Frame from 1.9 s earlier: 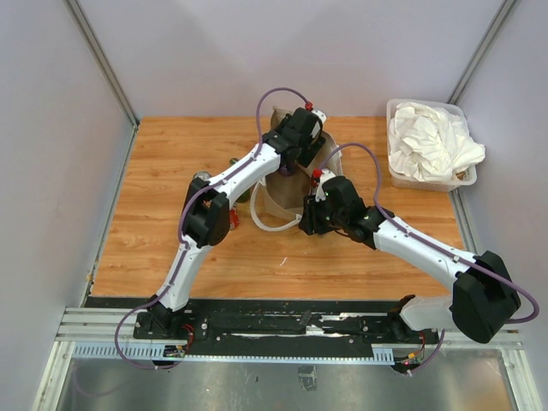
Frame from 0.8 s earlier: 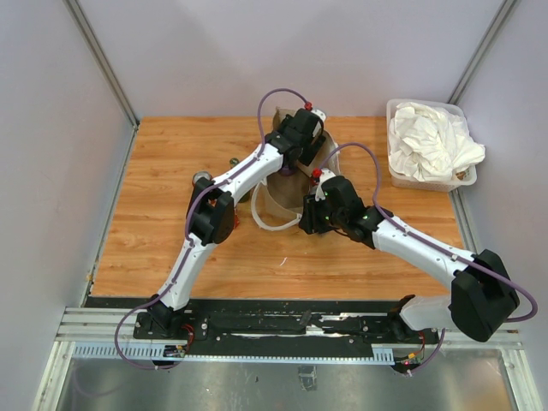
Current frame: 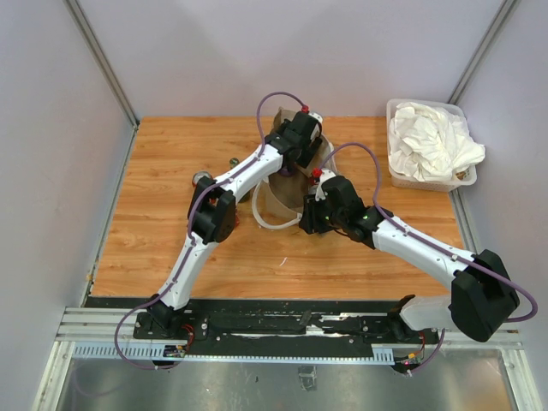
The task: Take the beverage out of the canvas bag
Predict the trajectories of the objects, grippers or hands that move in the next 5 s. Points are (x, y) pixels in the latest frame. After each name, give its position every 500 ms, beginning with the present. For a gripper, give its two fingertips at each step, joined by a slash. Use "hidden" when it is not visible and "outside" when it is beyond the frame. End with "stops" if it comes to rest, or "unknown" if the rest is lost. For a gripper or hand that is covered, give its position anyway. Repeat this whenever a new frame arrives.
purple soda can: (288, 167) (288, 167) hidden hidden (285, 171) (288, 158) (248, 163) (211, 193) (200, 213) (197, 209) (201, 212)
robot's left gripper: (280, 148)/(301, 159) (279, 151)/(298, 161) (280, 159)/(298, 168) (280, 160)/(297, 168) (278, 161)/(296, 170) (280, 145)/(300, 156) (249, 138)/(273, 148) (189, 182)/(214, 184) (184, 207)/(207, 206) (179, 206)/(201, 202) (186, 209)/(207, 206)
robot's right gripper: (300, 225)/(309, 222) (299, 225)/(309, 222) (299, 225)/(309, 222) (299, 226)/(308, 223) (299, 227)/(308, 225) (298, 228)/(307, 226) (300, 228)/(309, 225) (304, 228)/(313, 225) (304, 227)/(314, 224) (305, 223)/(318, 218) (305, 220)/(320, 215)

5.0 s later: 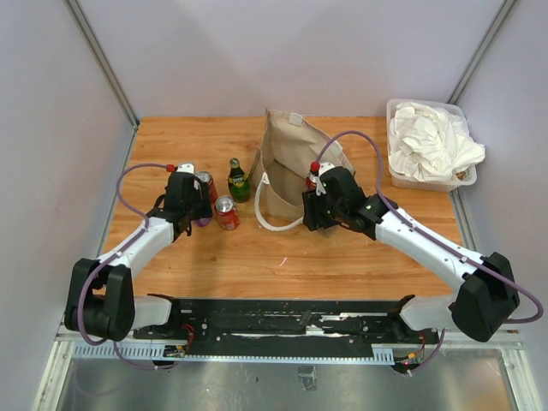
robot's left gripper: (186, 209)/(207, 206) (184, 205)/(211, 201) (180, 174)/(209, 170) (192, 164)/(218, 162) (223, 140)/(248, 144) (265, 139)/(289, 148) (291, 157)/(313, 169) (291, 166)/(314, 181) (292, 170)/(315, 185) (294, 174)/(317, 187) (301, 170)/(324, 183)
robot's right gripper: (305, 220)/(320, 215) (304, 221)/(321, 215) (303, 199)/(322, 193) (329, 182)/(353, 180) (334, 192)/(358, 192) (339, 204)/(340, 204) (340, 210)/(340, 210) (338, 220)/(338, 220) stops

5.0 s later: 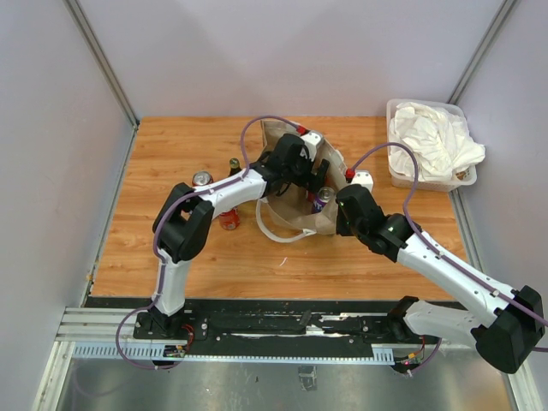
red soda can: (314, 188) (314, 188) (311, 188) (306, 188) (301, 152) (246, 175) hidden hidden hidden hidden hidden
robot's left gripper: (302, 170)/(324, 183) (305, 176)/(322, 186) (307, 177)/(322, 186) (299, 175)/(315, 186) (288, 138)/(308, 149) (231, 169)/(255, 177) (198, 193)/(222, 197) (201, 226)/(224, 229) (207, 234)/(229, 237) (211, 234)/(232, 237) (209, 225)/(237, 227)

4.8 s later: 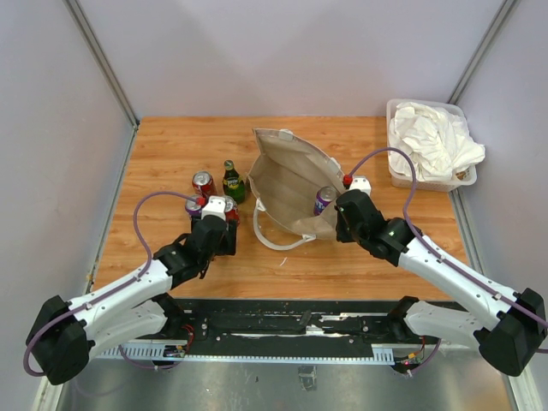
robot's left gripper: (211, 233)/(234, 236) (211, 211)/(239, 214) (253, 162)/(280, 170) (292, 164)/(317, 178) (309, 179)/(329, 196) (325, 180)/(343, 199) (324, 183)/(342, 202) (323, 186)/(341, 205) (327, 190)/(342, 206) (329, 192)/(342, 204) (324, 190)/(337, 203)

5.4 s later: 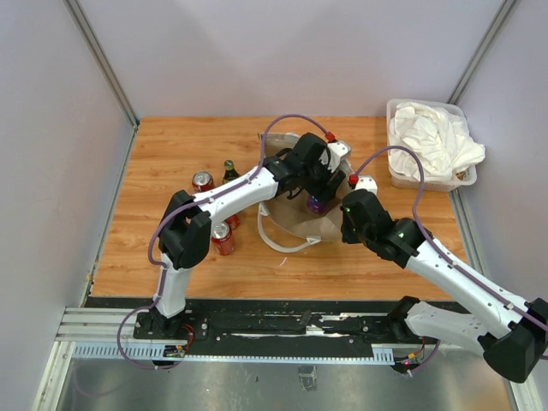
canvas bag: (303, 187) (302, 187) (302, 187) (303, 186) (305, 186) (306, 185) (308, 182) (309, 179) stops
purple soda can: (319, 199) (313, 182) (254, 183) (197, 215) (193, 231) (195, 234) stops
robot's left gripper: (321, 182)/(334, 196) (312, 164)/(329, 178) (242, 148)/(266, 159) (182, 206)/(206, 207) (178, 220)/(200, 217) (182, 225)/(203, 219) (185, 231)/(205, 225) (177, 224)/(205, 213) (161, 204)/(191, 191) (150, 193)/(183, 181) (119, 203)/(149, 186)
robot's right gripper: (343, 228)/(345, 227) (343, 227)/(345, 227) (343, 227)/(345, 227) (344, 226)/(346, 226) (347, 224)/(349, 224) (348, 224)/(351, 224) (341, 226)/(360, 225) (337, 221)/(368, 219) (359, 206)/(395, 207) (412, 199)/(450, 210) (430, 199)/(466, 215)

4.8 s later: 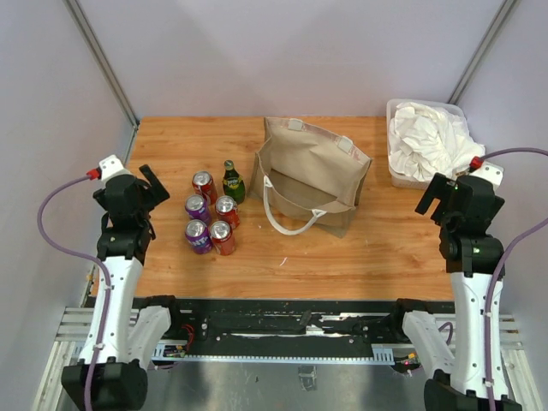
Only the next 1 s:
robot's left gripper: (127, 200)/(156, 183) (116, 205)/(146, 188) (95, 224)/(123, 199)
robot's right gripper: (431, 199)/(468, 214) (434, 206)/(471, 222) (439, 208)/(476, 226)

